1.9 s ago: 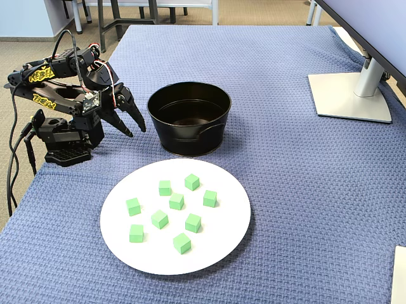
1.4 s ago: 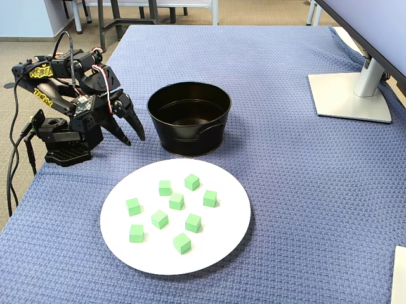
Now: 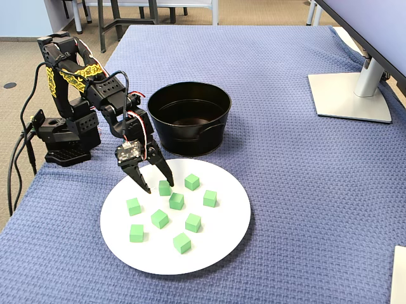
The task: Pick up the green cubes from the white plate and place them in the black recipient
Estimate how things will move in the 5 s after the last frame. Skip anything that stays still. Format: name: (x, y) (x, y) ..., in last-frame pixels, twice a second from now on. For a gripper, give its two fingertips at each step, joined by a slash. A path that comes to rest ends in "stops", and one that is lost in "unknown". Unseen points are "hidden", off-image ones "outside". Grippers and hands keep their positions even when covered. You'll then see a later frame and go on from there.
green cube: (165, 188) (165, 188) (163, 188) (162, 187) (152, 134) (172, 107) (192, 104) (197, 120) stops
gripper: (153, 195)/(165, 191) (156, 193)/(167, 190) (158, 191)/(169, 189) (160, 191)/(162, 191) (146, 144)/(148, 143) (178, 86)/(180, 84) (182, 88)/(202, 74) (163, 137)/(193, 124) (133, 176)/(159, 167) (122, 203)/(146, 194) (123, 210)/(143, 202)

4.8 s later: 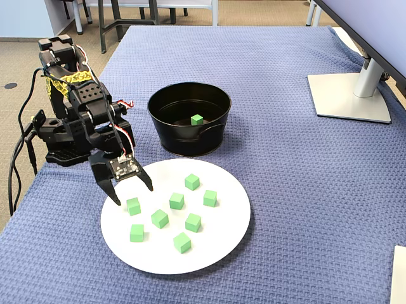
green cube: (133, 206) (133, 206) (130, 204) (145, 149) (170, 104) (187, 100) (196, 116) (201, 125) stops
gripper: (122, 208)/(144, 199) (123, 215)/(142, 208) (124, 215)/(126, 214) (138, 158)/(141, 157) (174, 88)/(176, 87) (177, 91)/(197, 74) (163, 149)/(185, 142) (167, 182)/(182, 172) (170, 188)/(183, 178) (180, 184)/(192, 174) (187, 189)/(197, 180)

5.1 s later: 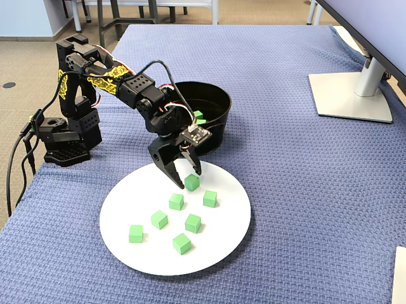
green cube: (192, 182) (192, 182) (192, 182) (191, 176) (186, 135) (189, 83) (198, 110) hidden hidden hidden hidden
gripper: (188, 189)/(197, 181) (193, 188)/(201, 181) (193, 190)/(200, 184) (194, 190)/(196, 189) (181, 141)/(183, 139) (193, 77)/(194, 75) (187, 87)/(209, 67) (161, 163)/(161, 162) (159, 191)/(166, 191) (164, 200)/(179, 201) (168, 200)/(184, 200)

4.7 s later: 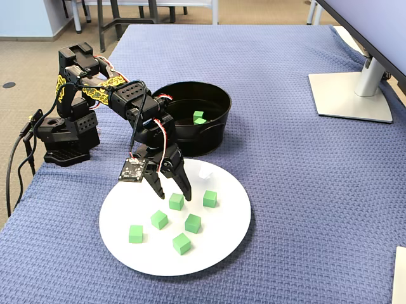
green cube: (176, 201) (176, 201) (175, 201) (174, 201) (165, 159) (172, 141) (184, 132) (190, 127) stops
gripper: (167, 201)/(182, 202) (168, 201)/(183, 202) (169, 203)/(178, 204) (170, 203)/(172, 203) (165, 172)/(167, 172) (156, 121)/(158, 120) (178, 97)/(192, 88) (171, 116)/(173, 115) (154, 187)/(158, 187) (149, 210)/(169, 200) (146, 216)/(164, 204)

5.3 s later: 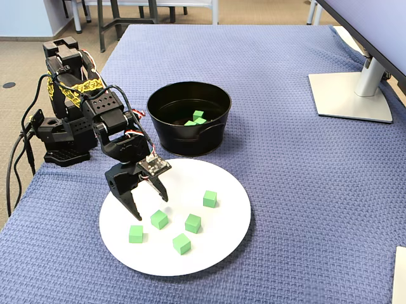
green cube: (160, 219) (160, 219) (153, 225) (164, 173) (174, 121) (189, 98) (209, 120) stops
gripper: (144, 222)/(162, 210) (146, 229)/(162, 219) (150, 231)/(153, 229) (149, 206)/(151, 205) (161, 124)/(163, 123) (183, 85)/(192, 76) (168, 121)/(172, 118) (141, 193)/(141, 193) (135, 221)/(141, 225) (134, 228)/(145, 236) (137, 234)/(150, 244)

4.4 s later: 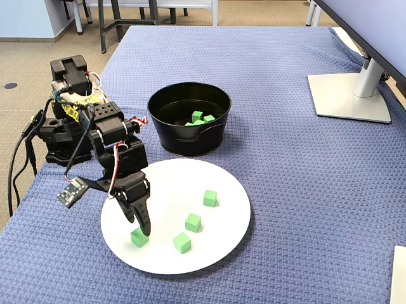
green cube: (140, 237) (139, 238) (139, 238) (138, 237) (141, 164) (185, 94) (188, 119) (188, 123) stops
gripper: (134, 226)/(142, 233) (136, 233)/(149, 242) (137, 237)/(150, 246) (137, 236)/(139, 237) (140, 169)/(142, 169) (183, 97)/(185, 96) (181, 86)/(208, 68) (184, 149)/(202, 139) (173, 190)/(187, 187) (179, 201)/(194, 202) (183, 216)/(199, 218)

